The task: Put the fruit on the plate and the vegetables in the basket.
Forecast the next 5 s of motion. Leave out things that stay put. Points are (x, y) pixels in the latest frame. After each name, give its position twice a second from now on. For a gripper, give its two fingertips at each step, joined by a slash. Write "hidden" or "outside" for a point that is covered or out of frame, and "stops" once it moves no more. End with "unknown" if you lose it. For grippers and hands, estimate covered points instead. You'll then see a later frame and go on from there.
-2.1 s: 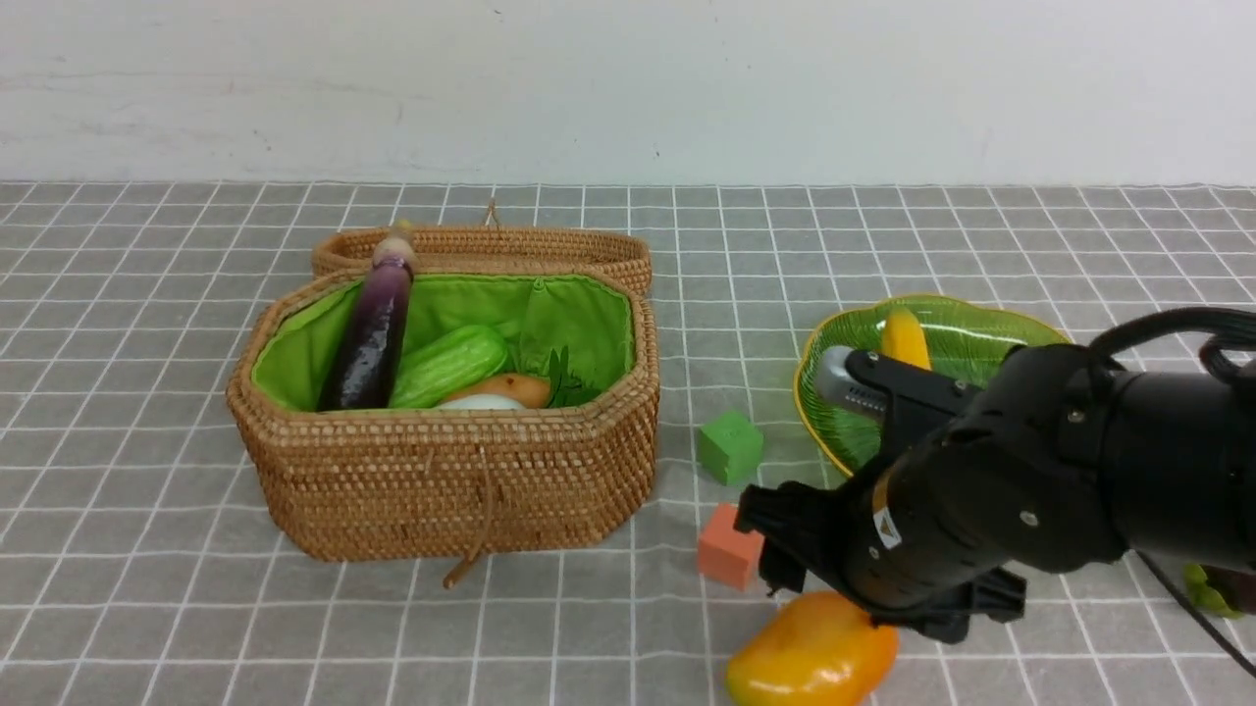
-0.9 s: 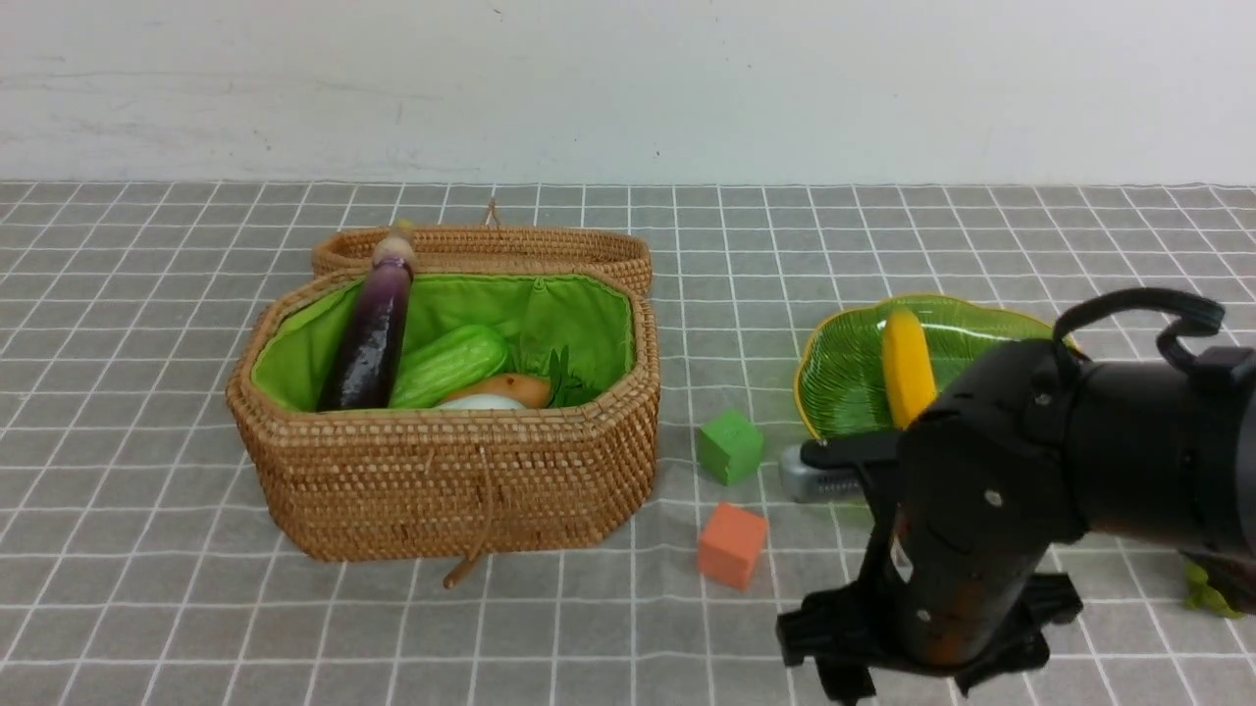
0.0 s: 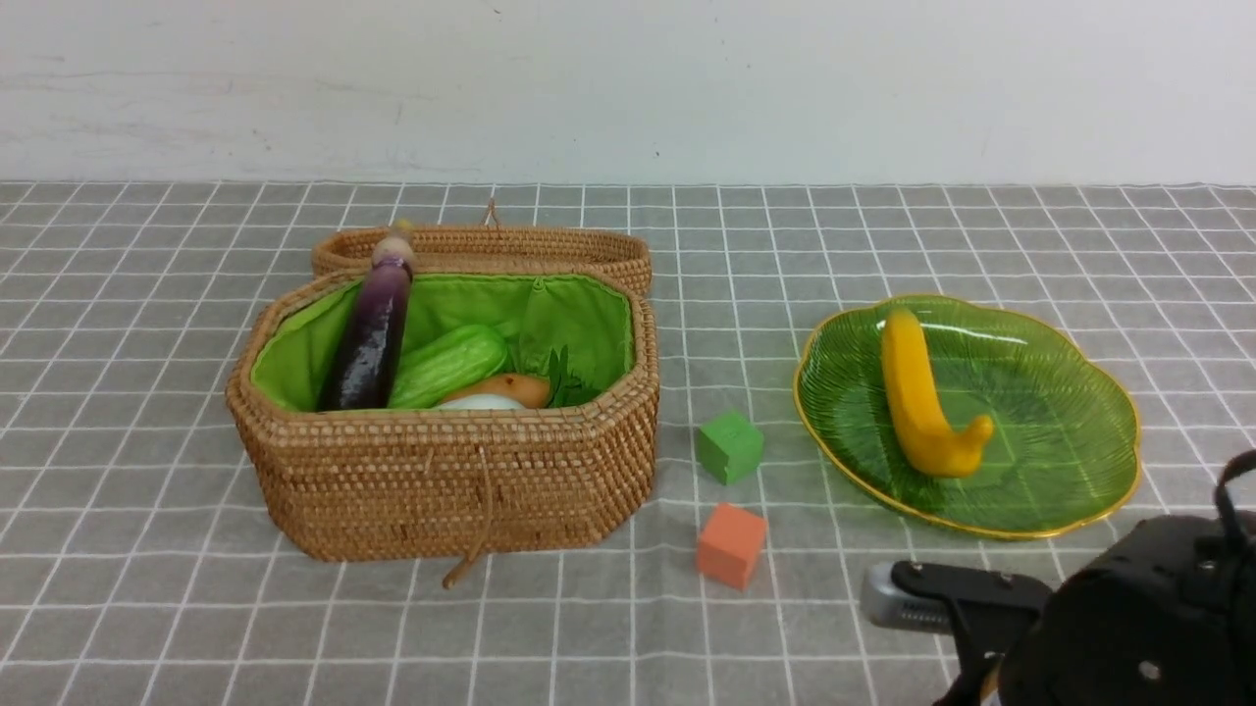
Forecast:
orange mango: hidden (913, 696) (1099, 343) (1023, 392) (1005, 435) (1032, 404) (1018, 397) stops
dark purple mangosteen: hidden hidden (1232, 563) (1232, 563) (1232, 563) (1232, 563) (1236, 570) (1223, 575) (1201, 575) (1196, 486) (1193, 339)
robot's right gripper: outside outside (1024, 329)/(1111, 355) (960, 385)/(1038, 401) (991, 382)/(1092, 404) (1251, 504)/outside (1219, 526)/outside (1219, 400)/(1220, 401) (1168, 476)/outside (1147, 559)/(1249, 575) (1139, 311)/(1239, 337)

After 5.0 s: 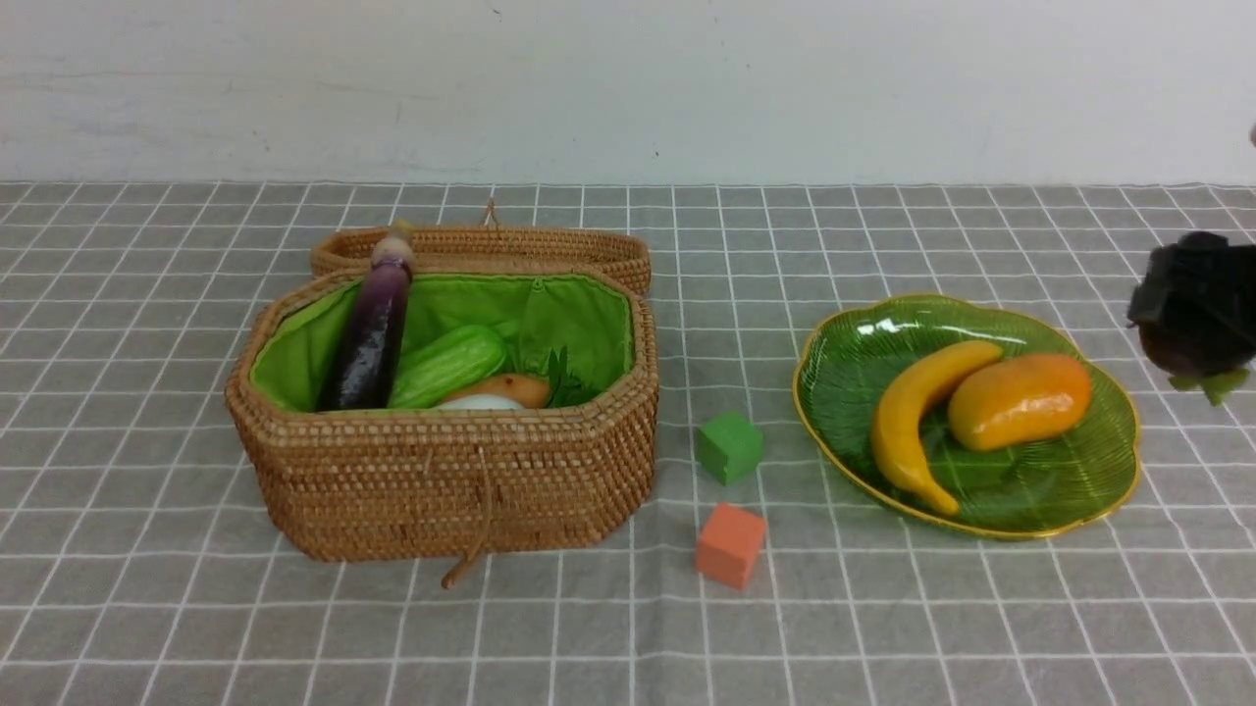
dark purple mangosteen: (1193, 339) (1023, 437) (983, 469) (993, 467) (1003, 465) stops
robot's right gripper: (1139, 311)/(1239, 337) (968, 422)/(1052, 431) (964, 449)/(1063, 458) (1049, 432)/(1124, 443) (1177, 585)/(1200, 586) (1244, 537)/outside outside outside stops

